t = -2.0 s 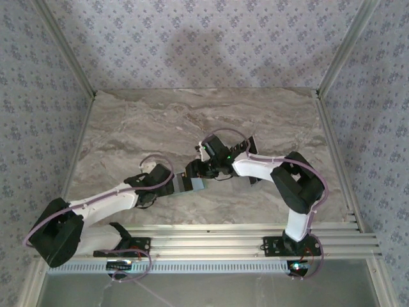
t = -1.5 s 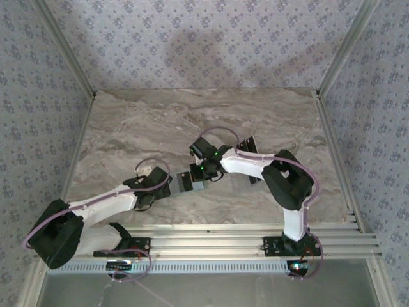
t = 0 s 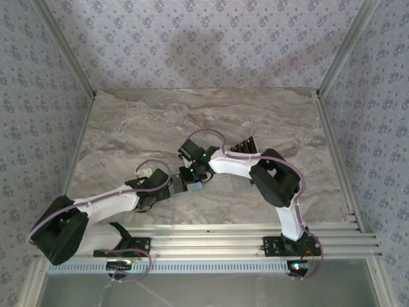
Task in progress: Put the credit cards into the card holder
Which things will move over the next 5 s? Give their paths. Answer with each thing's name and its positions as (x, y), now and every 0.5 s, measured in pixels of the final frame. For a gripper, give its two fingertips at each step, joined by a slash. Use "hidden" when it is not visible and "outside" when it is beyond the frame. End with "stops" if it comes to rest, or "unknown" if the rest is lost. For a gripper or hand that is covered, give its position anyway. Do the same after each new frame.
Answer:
robot's left gripper: (140, 196)/(161, 189) (139, 195)/(160, 189) (140, 195)/(161, 189) (140, 194)/(162, 189) (141, 194)/(162, 189) (141, 194)/(162, 189) (141, 195)/(162, 189) (138, 191)/(160, 184) (137, 188)/(159, 180) (142, 189)/(163, 182) (148, 189)/(170, 183)
robot's right gripper: (185, 181)/(185, 181) (190, 180)/(191, 180) (194, 180)/(194, 180) (192, 178)/(192, 178) (189, 179)/(190, 179) (186, 180)/(186, 180) (183, 181)/(183, 181) (185, 176)/(190, 176) (189, 175)/(198, 174) (189, 176)/(197, 174) (185, 178)/(194, 176)

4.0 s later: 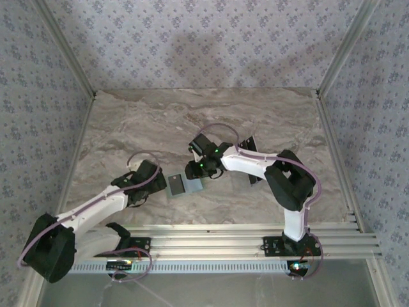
robot's left gripper: (137, 188)/(158, 180) (142, 189)/(163, 182) (148, 189)/(170, 183) (156, 189)/(178, 185) (164, 187)/(186, 184) (163, 189)/(185, 187) (161, 190)/(182, 187) (161, 190)/(182, 187) (157, 190)/(179, 187) (142, 190)/(163, 183) (139, 191)/(160, 184)
robot's right gripper: (189, 176)/(198, 174) (189, 176)/(197, 174) (185, 178)/(194, 176) (182, 179)/(191, 178) (182, 178)/(190, 177) (181, 179)/(190, 178) (184, 175)/(193, 175) (187, 175)/(196, 175) (182, 179)/(191, 178) (169, 182)/(180, 180) (167, 185)/(178, 183)

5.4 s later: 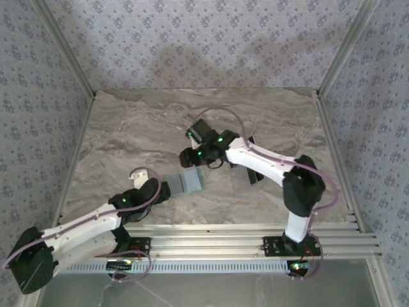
black credit card: (233, 157) (233, 157) (233, 157) (233, 157) (233, 157) (218, 149) (202, 163) (190, 179) (192, 179) (194, 180) (191, 177)
robot's left gripper: (141, 193)/(163, 186) (149, 188)/(171, 183) (151, 186)/(173, 182) (152, 187)/(174, 183) (152, 187)/(174, 183) (152, 185)/(174, 181) (150, 187)/(172, 183) (150, 187)/(172, 183) (152, 187)/(174, 184) (150, 190)/(172, 185) (149, 191)/(171, 185)
robot's right gripper: (184, 163)/(196, 160) (227, 157)/(234, 155) (231, 158)/(238, 155) (231, 156)/(235, 155) (231, 156)/(231, 156) (222, 144)/(222, 144) (187, 171)/(187, 171) (195, 178)/(195, 178) stops

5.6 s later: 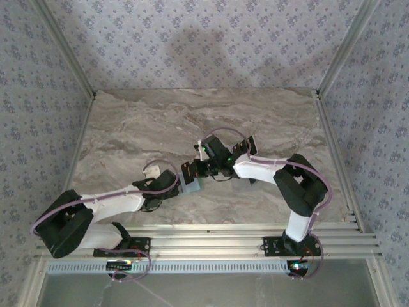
black credit card: (187, 173) (185, 175) (185, 177) (184, 178) (184, 178) (184, 178) (184, 178) (184, 178) (183, 179) (182, 181) (182, 183)
robot's right gripper: (190, 172)/(190, 172) (187, 175)/(188, 175) (187, 176)/(188, 176) (187, 177)/(187, 177) (187, 178)/(187, 178) (187, 178)/(187, 178) (187, 178)/(188, 178) (187, 177)/(187, 177) (187, 178)/(187, 178) (186, 181)/(186, 181) (185, 183)/(185, 183)

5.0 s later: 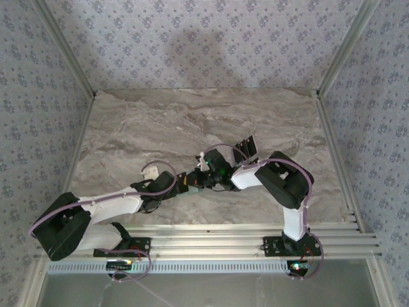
black credit card: (181, 183) (181, 183) (178, 184) (177, 184) (177, 184) (175, 185) (171, 185) stops
robot's left gripper: (147, 192)/(169, 186) (135, 194)/(157, 186) (135, 198)/(157, 191) (136, 198)/(157, 191) (136, 198)/(157, 191) (136, 198)/(157, 191) (136, 198)/(157, 190) (136, 198)/(157, 190) (127, 196)/(148, 185) (131, 196)/(153, 187) (143, 188)/(165, 181)
robot's right gripper: (185, 183)/(185, 183) (185, 183)/(185, 183) (182, 183)/(182, 184) (178, 183)/(186, 184) (187, 178)/(187, 178) (184, 183)/(184, 183) (178, 184)/(178, 184) (180, 180)/(180, 180) (179, 178)/(179, 178) (178, 178)/(181, 178) (186, 172)/(191, 171)

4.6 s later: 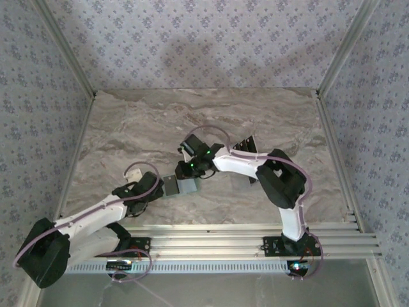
robot's left gripper: (133, 196)/(154, 187) (144, 188)/(165, 181) (147, 189)/(168, 182) (151, 186)/(173, 181) (157, 187)/(178, 183) (158, 185)/(180, 181) (154, 188)/(176, 185) (157, 190)/(179, 189) (155, 191)/(176, 189) stops
robot's right gripper: (179, 176)/(183, 176) (186, 172)/(191, 170) (186, 175)/(192, 173) (183, 179)/(190, 178) (181, 178)/(189, 177) (183, 176)/(190, 175) (179, 178)/(187, 178) (179, 179)/(186, 179) (181, 179)/(189, 179) (183, 179)/(191, 179) (183, 185)/(191, 185)

